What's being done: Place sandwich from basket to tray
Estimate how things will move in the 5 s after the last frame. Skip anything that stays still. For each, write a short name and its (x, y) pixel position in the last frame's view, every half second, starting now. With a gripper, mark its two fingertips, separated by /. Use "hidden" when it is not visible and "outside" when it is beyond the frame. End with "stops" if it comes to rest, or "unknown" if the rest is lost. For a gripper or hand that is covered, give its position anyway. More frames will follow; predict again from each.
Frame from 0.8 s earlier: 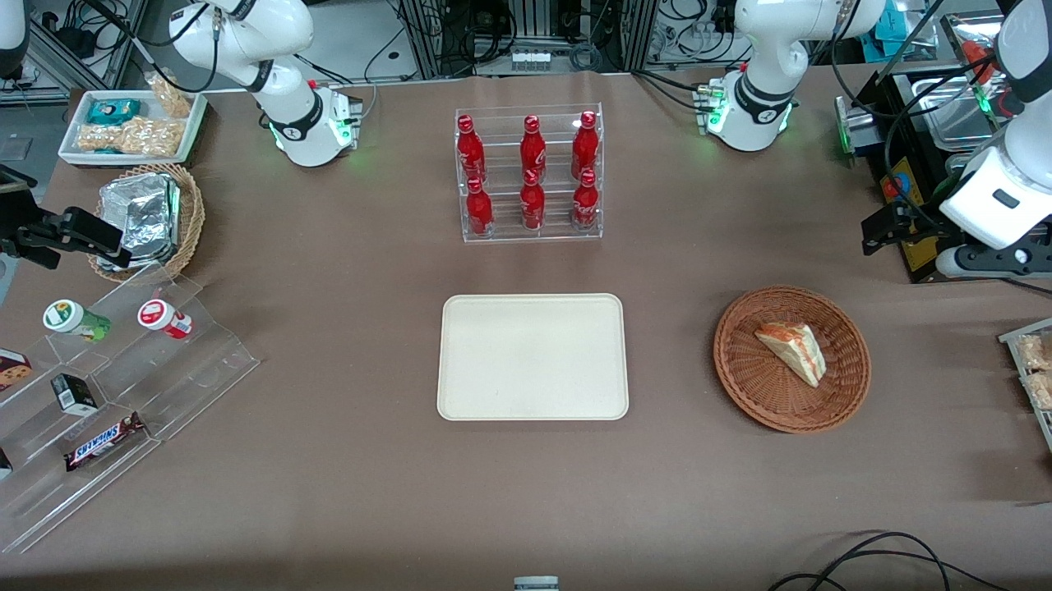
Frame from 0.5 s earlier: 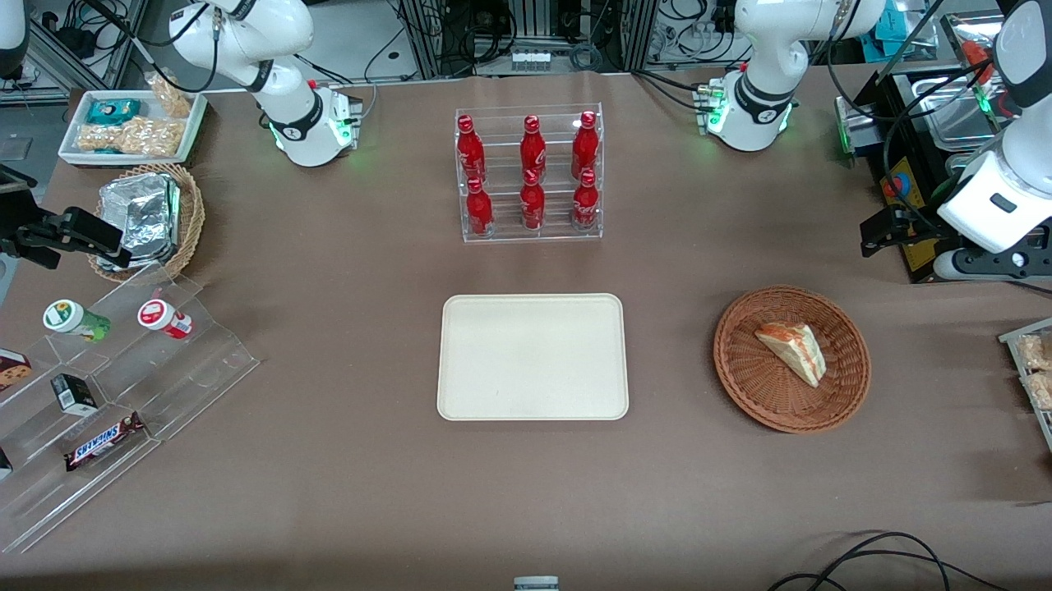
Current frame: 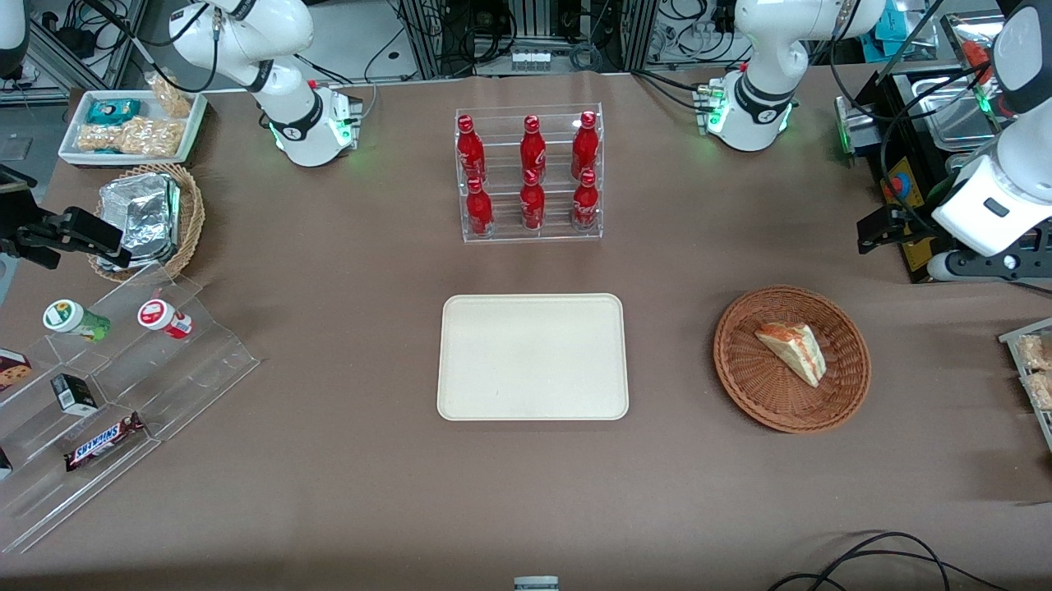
triangular sandwich: (794, 350) (794, 350) (794, 350) (793, 349) (781, 344) (768, 338) (717, 348) (564, 353) (537, 347) stops
gripper: (862, 248)/(929, 248) (829, 268)/(888, 269) (797, 326)/(846, 319) (791, 358)/(816, 324) (790, 347)/(800, 333) (785, 329)/(792, 322) (668, 343)/(676, 340) (574, 338)/(581, 337) (534, 329)/(541, 328) (536, 334)/(544, 333) (524, 343)/(555, 340)

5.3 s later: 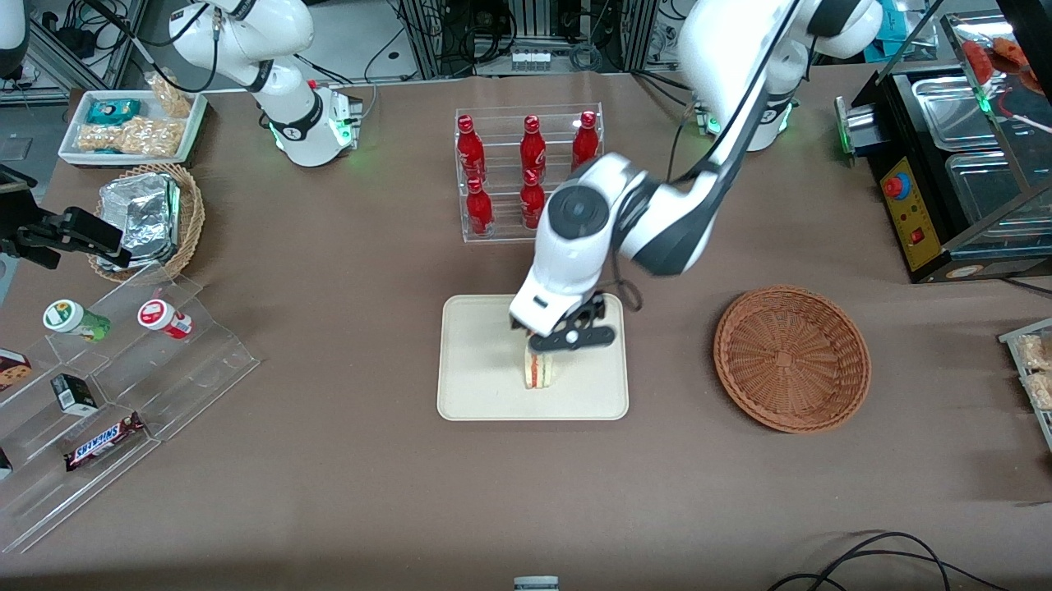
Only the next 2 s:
gripper: (532, 331)/(581, 325) (627, 316)/(678, 295) (704, 315)/(755, 293) (782, 261)/(838, 249) (817, 247)/(877, 247)

